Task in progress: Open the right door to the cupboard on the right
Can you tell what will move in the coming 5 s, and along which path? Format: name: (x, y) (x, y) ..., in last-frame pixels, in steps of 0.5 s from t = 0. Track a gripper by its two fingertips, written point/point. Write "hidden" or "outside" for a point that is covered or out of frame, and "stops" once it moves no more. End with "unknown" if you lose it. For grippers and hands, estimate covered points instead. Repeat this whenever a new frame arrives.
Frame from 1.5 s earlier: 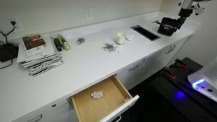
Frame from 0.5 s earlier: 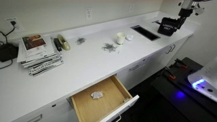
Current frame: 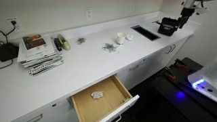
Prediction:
gripper: (180, 28)/(175, 30) (192, 29)/(185, 28) (199, 34)/(191, 31) (198, 40)/(190, 36) (198, 40)/(190, 36) (198, 43)/(191, 37) (195, 49)/(191, 42) (189, 51)/(187, 45) (188, 51)/(186, 45) (183, 52)/(182, 48) (179, 49)/(179, 46)

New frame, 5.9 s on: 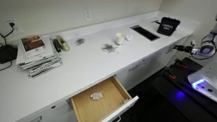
white cupboard door: (170, 56) (170, 56) (171, 56) (174, 57) (180, 58) (184, 59) stops
gripper: (173, 48)/(174, 46) (172, 48)/(173, 47) (173, 48)/(174, 48) (181, 51)/(181, 51) (192, 55)/(192, 55) (201, 56)/(201, 56) (202, 56)/(202, 54) (210, 54)/(207, 49) (215, 51)/(211, 45) (210, 49)/(206, 44) (199, 48)/(198, 47)

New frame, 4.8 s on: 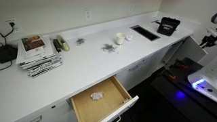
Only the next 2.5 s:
white cupboard door: (185, 59) (186, 59) (187, 59) (189, 59) (191, 59) (192, 58)
gripper: (202, 48)/(200, 46) (199, 49)/(199, 49) (199, 52)/(199, 52) (205, 52)/(205, 52) (204, 53)/(204, 53) (206, 48)/(205, 48)

